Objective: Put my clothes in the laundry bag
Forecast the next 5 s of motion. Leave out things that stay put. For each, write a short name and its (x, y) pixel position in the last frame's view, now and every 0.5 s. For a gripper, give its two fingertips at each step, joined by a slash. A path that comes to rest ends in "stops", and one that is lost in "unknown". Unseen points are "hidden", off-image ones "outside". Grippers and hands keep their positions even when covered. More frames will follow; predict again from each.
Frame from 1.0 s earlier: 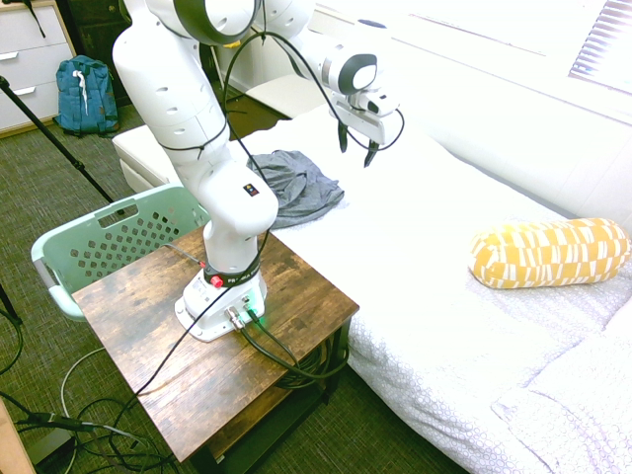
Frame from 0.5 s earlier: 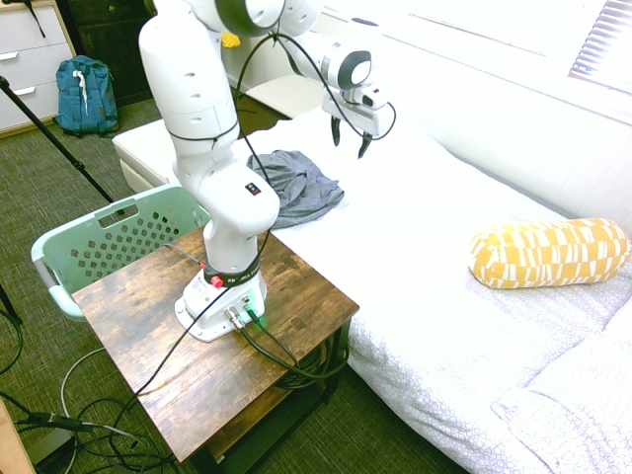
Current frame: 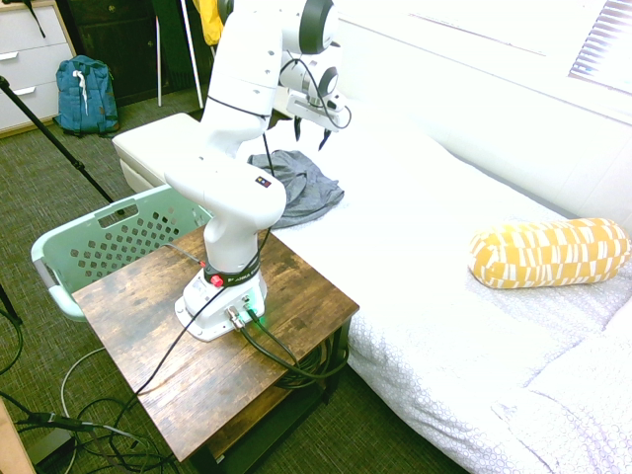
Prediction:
gray shirt: (292, 190) (292, 190) (292, 190) (292, 190) (292, 190) (292, 191) (291, 189) (266, 181) (221, 201) (183, 224) (196, 224)
robot gripper: (297, 141)/(319, 150) (289, 154)/(312, 161) (282, 167)/(305, 172) (275, 179)/(298, 183) (280, 180)/(292, 182) (282, 180)/(289, 181) (279, 161)/(286, 162) (236, 136)/(242, 137) (179, 165)/(187, 164) (135, 200)/(146, 198) (151, 195)/(169, 191)

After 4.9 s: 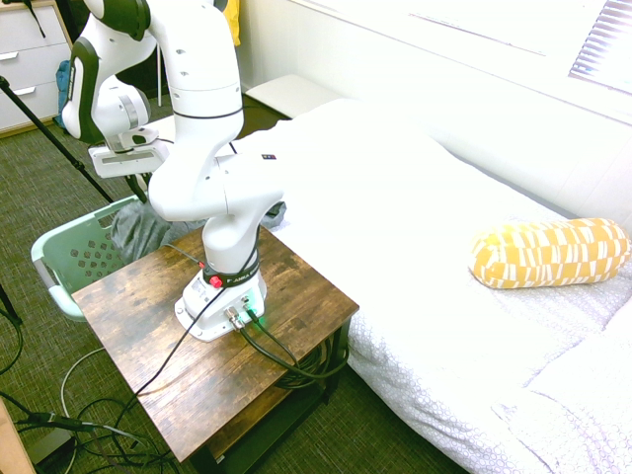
gray shirt: (186, 225) (225, 222) (231, 223) (231, 223) (231, 223) (231, 223) (231, 223) (224, 222) (210, 226) (193, 235) (176, 244)
robot gripper: (143, 203)/(158, 199) (173, 172)/(200, 171) (235, 169)/(260, 175) (249, 202)/(269, 211) (251, 206)/(265, 213) (251, 208)/(259, 212) (250, 207)/(255, 209) (240, 198)/(245, 200) (218, 196)/(225, 197) (189, 205)/(198, 205) (159, 213)/(171, 212)

